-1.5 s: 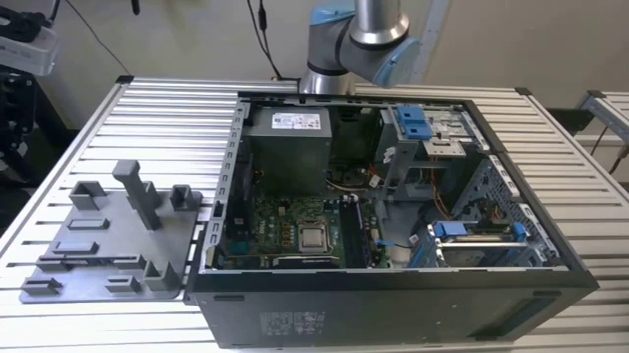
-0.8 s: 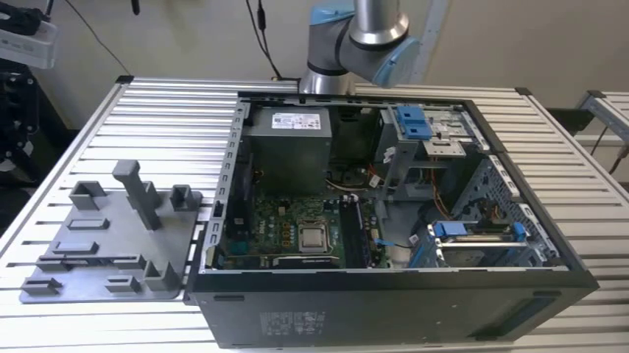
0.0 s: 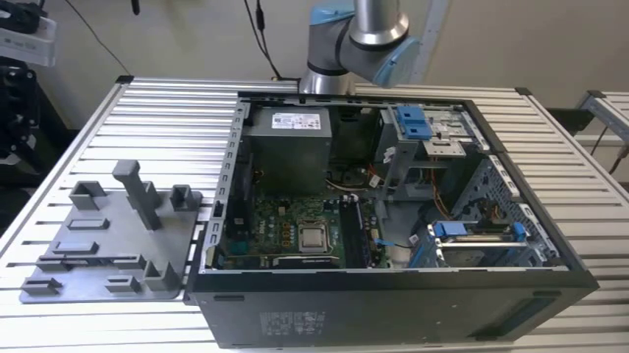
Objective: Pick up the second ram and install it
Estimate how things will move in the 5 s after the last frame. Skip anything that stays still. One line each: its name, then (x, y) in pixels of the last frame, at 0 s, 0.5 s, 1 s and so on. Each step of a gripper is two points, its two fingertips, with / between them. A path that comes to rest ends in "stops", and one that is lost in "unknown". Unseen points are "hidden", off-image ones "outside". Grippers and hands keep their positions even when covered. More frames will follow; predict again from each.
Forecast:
gripper: (36, 172)/(35, 173) (29, 173)/(29, 173) (28, 175)/(28, 175) (29, 177)/(29, 178) (33, 179)/(33, 180) (34, 180)/(34, 180) (34, 180)/(34, 180) (36, 177)/(32, 183) (40, 171)/(27, 189) stops

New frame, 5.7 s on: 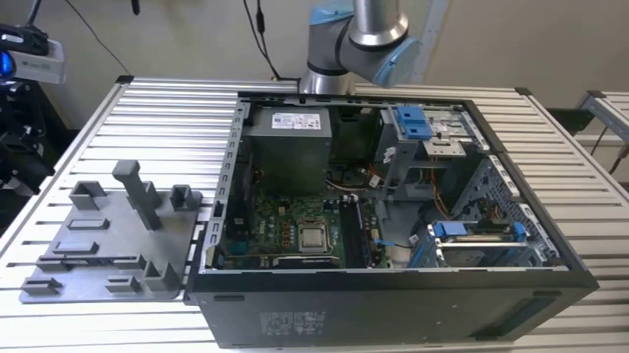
gripper: (44, 177)/(32, 196) (47, 182)/(36, 200) (49, 185)/(38, 204) (52, 189)/(42, 208) (54, 193)/(45, 211) (57, 197)/(48, 215) (60, 200)/(51, 218) (62, 204)/(53, 222) (65, 207)/(56, 225) (67, 211)/(59, 229) (70, 215)/(62, 232)

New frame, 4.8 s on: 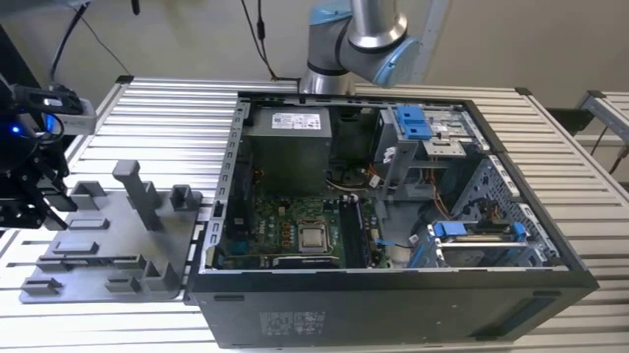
gripper: (69, 213)/(61, 231) (72, 217)/(64, 235) (74, 221)/(66, 239) (76, 226)/(69, 244) (78, 231)/(71, 249) (81, 235)/(74, 253) (82, 237)/(75, 255) (83, 238)/(76, 255) (84, 239)/(77, 256) stops

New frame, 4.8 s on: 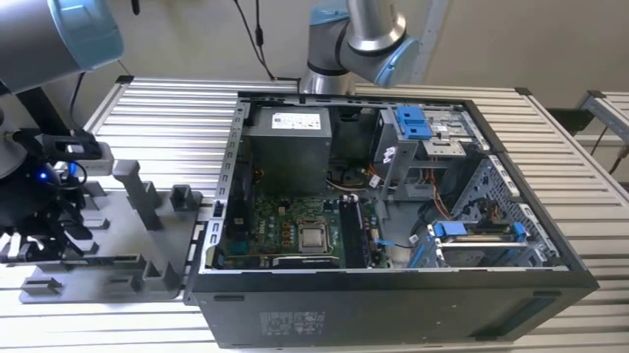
gripper: (86, 241)/(79, 259) (87, 244)/(81, 261) (89, 246)/(83, 263) (89, 248)/(83, 265) (89, 250)/(83, 267) (89, 252)/(83, 269) (90, 254)/(85, 271) (91, 256)/(86, 272) (91, 256)/(86, 272) (91, 259)/(87, 270) (89, 263)/(89, 265)

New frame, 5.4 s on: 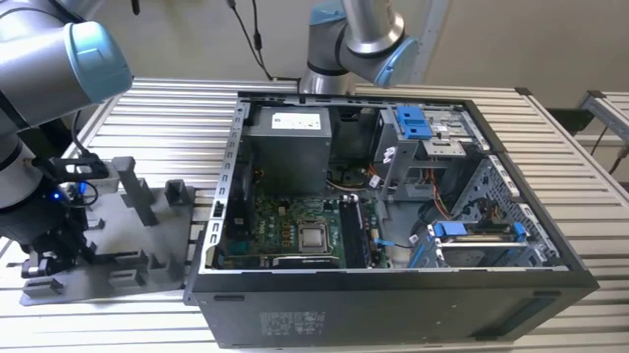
RAM stick: (89, 260) (89, 259) (89, 258) (88, 257) (88, 256) (87, 255) (86, 253) (84, 251) (83, 249) stops
gripper: (89, 263)/(89, 265) (89, 263)/(89, 265) (89, 262)/(89, 265) (88, 261)/(87, 264) (87, 260)/(86, 262) (85, 258)/(84, 261) (83, 256)/(82, 259) (81, 254)/(80, 257) (79, 252)/(78, 255) stops

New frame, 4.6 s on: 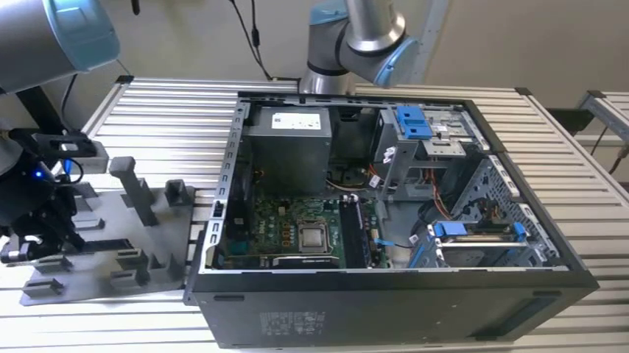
RAM stick: (81, 246) (80, 245) (79, 244) (78, 243) (77, 241) (76, 240) (74, 237) (72, 234) (69, 231) (66, 227) (62, 223)
gripper: (78, 250)/(77, 253) (77, 249)/(76, 252) (76, 248)/(75, 251) (74, 247)/(73, 250) (72, 244)/(71, 247) (71, 243)/(70, 246) (70, 242)/(69, 244) (66, 238)/(65, 241) (63, 235)/(62, 238) (60, 231)/(59, 234) (55, 226)/(54, 229)

